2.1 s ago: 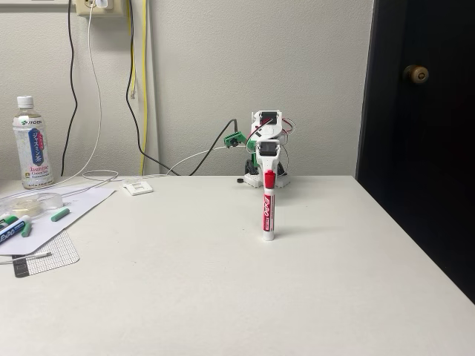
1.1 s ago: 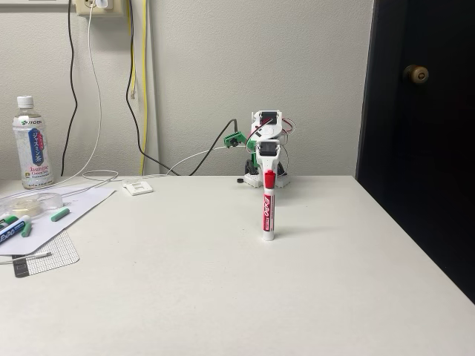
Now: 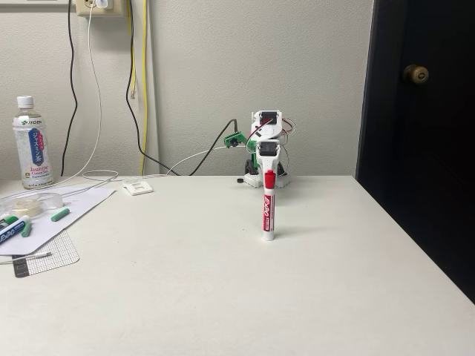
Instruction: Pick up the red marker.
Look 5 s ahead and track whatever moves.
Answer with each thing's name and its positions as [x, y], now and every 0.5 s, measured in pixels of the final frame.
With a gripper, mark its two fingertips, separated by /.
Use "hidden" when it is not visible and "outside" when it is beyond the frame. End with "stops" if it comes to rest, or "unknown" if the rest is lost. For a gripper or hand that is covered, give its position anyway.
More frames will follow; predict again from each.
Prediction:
white robot gripper: [269, 188]/[269, 187] [267, 180]/[267, 179] [264, 172]/[266, 171] [260, 162]/[262, 161] [253, 151]/[256, 149] [248, 151]/[252, 150] [260, 163]/[264, 162] [265, 176]/[269, 176] [267, 183]/[271, 183] [267, 187]/[271, 187] [267, 194]/[271, 194]

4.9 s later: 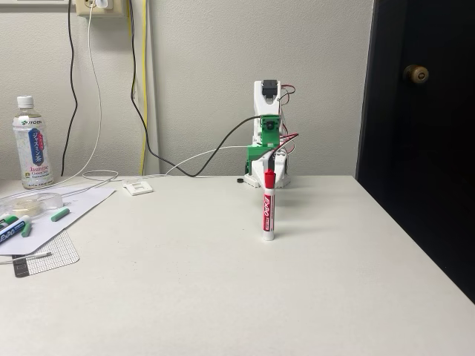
red Expo marker: [269, 205] [269, 205] [269, 205] [269, 205] [269, 205] [269, 205] [269, 205] [269, 205] [265, 205] [262, 205] [266, 194]
white robot gripper: [267, 194]/[271, 194] [265, 195]/[272, 195] [261, 197]/[278, 196] [259, 200]/[281, 199] [257, 200]/[281, 199] [254, 203]/[278, 203] [253, 208]/[278, 208] [255, 209]/[277, 209] [256, 210]/[271, 208] [256, 209]/[268, 207] [261, 198]/[272, 196]

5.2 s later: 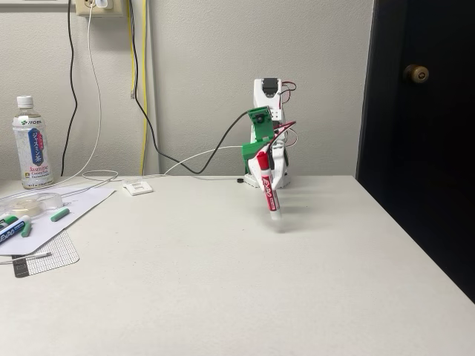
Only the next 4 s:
red Expo marker: [269, 186] [272, 170] [276, 153] [280, 136] [278, 132] [277, 135] [277, 147] [278, 160] [278, 168]
white robot gripper: [263, 191]/[275, 188] [267, 175]/[276, 171] [271, 159]/[278, 153] [275, 143]/[279, 135] [274, 140]/[276, 132] [274, 144]/[274, 135] [273, 157]/[273, 149] [275, 170]/[275, 163] [275, 177]/[275, 171]

